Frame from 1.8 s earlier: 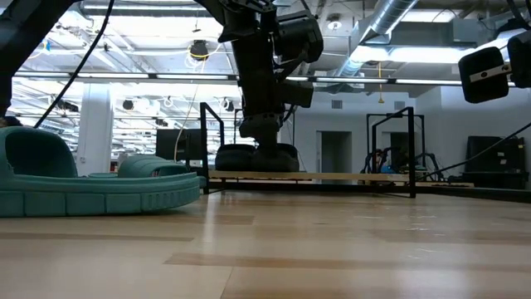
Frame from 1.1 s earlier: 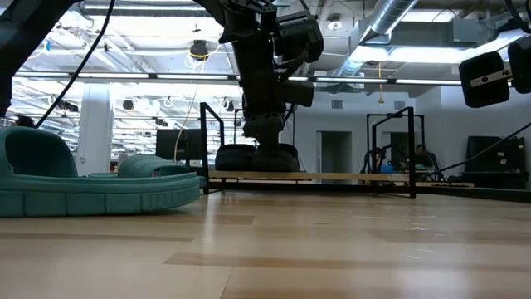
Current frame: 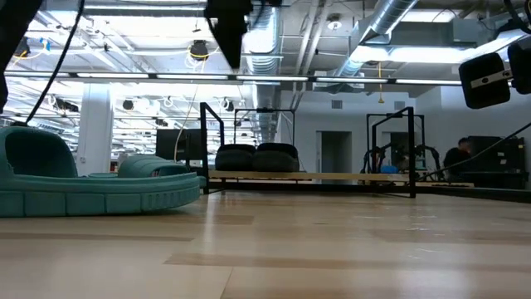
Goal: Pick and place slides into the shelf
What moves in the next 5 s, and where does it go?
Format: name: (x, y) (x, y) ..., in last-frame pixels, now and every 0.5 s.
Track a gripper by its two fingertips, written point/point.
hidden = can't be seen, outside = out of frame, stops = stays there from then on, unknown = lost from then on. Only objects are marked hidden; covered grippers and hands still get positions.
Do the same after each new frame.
green slide sandal: (76, 178) (76, 178) (76, 178) (76, 178) (76, 178) (76, 178) (76, 178) (102, 179) (148, 181) (198, 183) (218, 184)
robot's left gripper: (235, 69)/(234, 73) (204, 50)/(210, 55) (142, 94)/(139, 100) (29, 80)/(17, 75) outside outside outside outside (145, 148)/(129, 162) (195, 147)/(184, 161) (219, 94)/(212, 101)
robot's right gripper: outside outside outside/(522, 51) outside/(518, 52) outside/(518, 51) (508, 51)/(492, 55) (506, 39)/(491, 43) stops

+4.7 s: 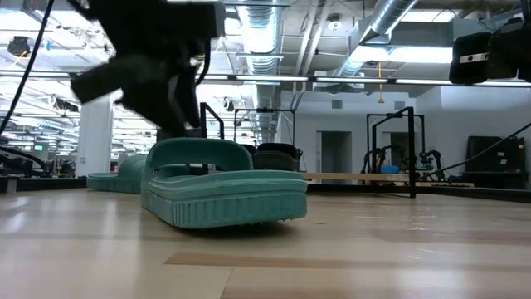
green slide sandal: (218, 184) (218, 184) (220, 181) (189, 182) (210, 123) (261, 92) (284, 91) (290, 91) (293, 92) (290, 109) (313, 107)
robot's left gripper: (199, 130)/(188, 144) (215, 95)/(214, 99) (204, 152)/(202, 165) (189, 154)/(188, 166) (229, 149)/(229, 149) (274, 109)/(274, 109) (287, 101)/(287, 101) (296, 95)/(296, 95) (295, 98)/(295, 98) (296, 99)/(296, 99) (300, 95)/(301, 97)
robot's right gripper: (507, 40)/(491, 43) (507, 41)/(492, 44) (507, 42)/(492, 45) (507, 42)/(492, 45) (487, 40)/(475, 42) (435, 52)/(430, 54) (420, 68)/(415, 71) (362, 73)/(361, 84) (330, 87)/(335, 95) (315, 112)/(322, 113) (324, 105)/(325, 105)

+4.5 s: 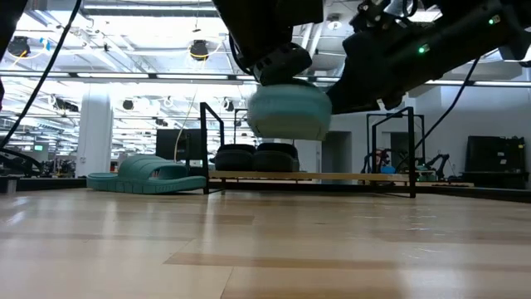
green slide sandal: (290, 109) (313, 107) (333, 115) (346, 114) (356, 65) (351, 78) (340, 103) (328, 126) (333, 134) (330, 138) (328, 142)
robot's left gripper: (296, 99)/(296, 99) (300, 95)/(301, 97) (315, 70)/(322, 77) (287, 70)/(294, 82) (243, 6)/(258, 26) (226, 18)/(239, 37) (226, 18)/(240, 38) (223, 26)/(237, 45) (224, 32)/(239, 49) (226, 39)/(241, 55) (226, 45)/(242, 61)
robot's right gripper: (315, 112)/(322, 113) (324, 105)/(325, 105) (324, 104)/(324, 104) (326, 104)/(326, 104) (354, 49)/(355, 49) (361, 67)/(361, 67) (340, 98)/(340, 98) (338, 110)/(338, 110) (343, 120)/(343, 120) (342, 121)/(342, 121) (340, 133)/(341, 133)

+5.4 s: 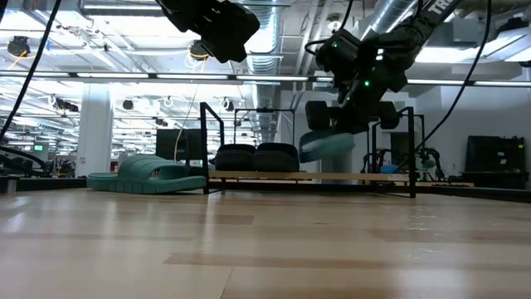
green slide sandal: (326, 145) (326, 150) (325, 153) (326, 158) (324, 157) stops
robot's left gripper: (226, 46)/(241, 62) (226, 46)/(241, 62) (226, 46)/(241, 62) (226, 46)/(241, 61) (226, 46)/(241, 62) (226, 46)/(241, 62) (226, 64)/(242, 79) (193, 141)/(197, 161) (144, 127)/(141, 147) (145, 130)/(147, 149) (171, 161)/(172, 183)
robot's right gripper: (338, 136)/(339, 136) (333, 139)/(337, 139) (330, 141)/(339, 141) (330, 146)/(342, 146) (327, 146)/(339, 145) (330, 142)/(341, 141) (339, 77)/(350, 77) (389, 21)/(397, 23) (411, 30)/(415, 30) (416, 35)/(419, 33) (417, 36)/(420, 34)

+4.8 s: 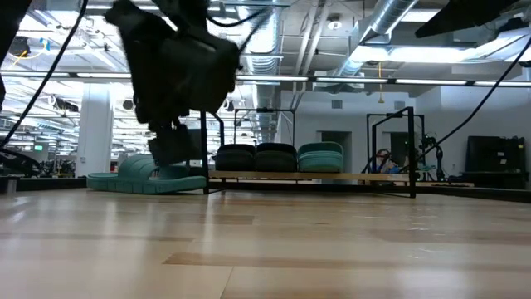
robot's left gripper: (165, 142)/(170, 162) (159, 170)/(159, 193) (153, 180)/(159, 201) (166, 93)/(179, 98) (146, 84)/(161, 79) (145, 111)/(159, 110) (145, 139)/(157, 138) (128, 158)/(140, 160) (134, 154)/(147, 158) (130, 164)/(143, 167) (140, 170)/(142, 170)

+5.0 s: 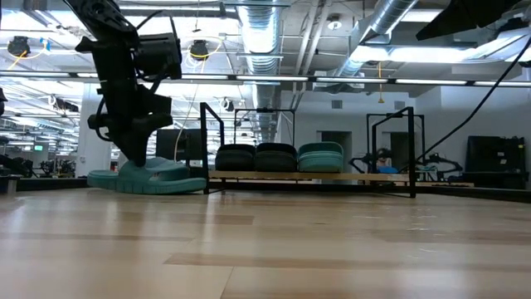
green slide sandal: (147, 178) (134, 158) (135, 144) (193, 153) (252, 162) (301, 154) (330, 138) (325, 146) (324, 154) (328, 171) (332, 187)
robot's left gripper: (140, 170)/(142, 170) (127, 173)/(127, 173) (164, 141)/(164, 141) (174, 117)/(174, 117) (236, 105)/(236, 105) (313, 116)/(313, 116) (337, 86)/(340, 79) (332, 100)/(339, 85) (333, 102)/(346, 69) (301, 151)/(319, 113) (261, 183)/(276, 145)

